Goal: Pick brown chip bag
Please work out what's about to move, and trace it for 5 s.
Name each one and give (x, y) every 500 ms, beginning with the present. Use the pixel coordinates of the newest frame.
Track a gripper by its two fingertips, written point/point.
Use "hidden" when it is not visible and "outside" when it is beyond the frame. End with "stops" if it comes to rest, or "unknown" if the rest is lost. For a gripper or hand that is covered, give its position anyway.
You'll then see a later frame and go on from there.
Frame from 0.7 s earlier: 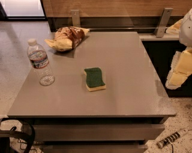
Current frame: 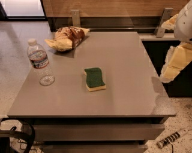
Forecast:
robot gripper: (164, 80)/(162, 26) (138, 68)/(142, 16) (113, 55)/(121, 6) (109, 51)/(118, 3) (105, 48)/(115, 0) (93, 46)/(101, 1) (81, 45)/(87, 2) (70, 45)/(74, 5) (64, 49)/(68, 11) (60, 51)/(64, 14) (60, 51)/(64, 17)

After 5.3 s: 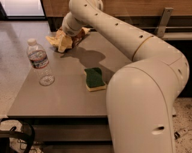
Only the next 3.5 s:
brown chip bag: (68, 38) (68, 37) (66, 37) (65, 37) (64, 35) (63, 34) (61, 27) (62, 15)
robot gripper: (61, 51)/(65, 20) (61, 52)/(66, 27) (62, 47)/(66, 34) (62, 43)/(65, 37) (61, 38)/(64, 33) (61, 34)/(63, 30) (59, 24)/(61, 20) (61, 10)/(63, 7)

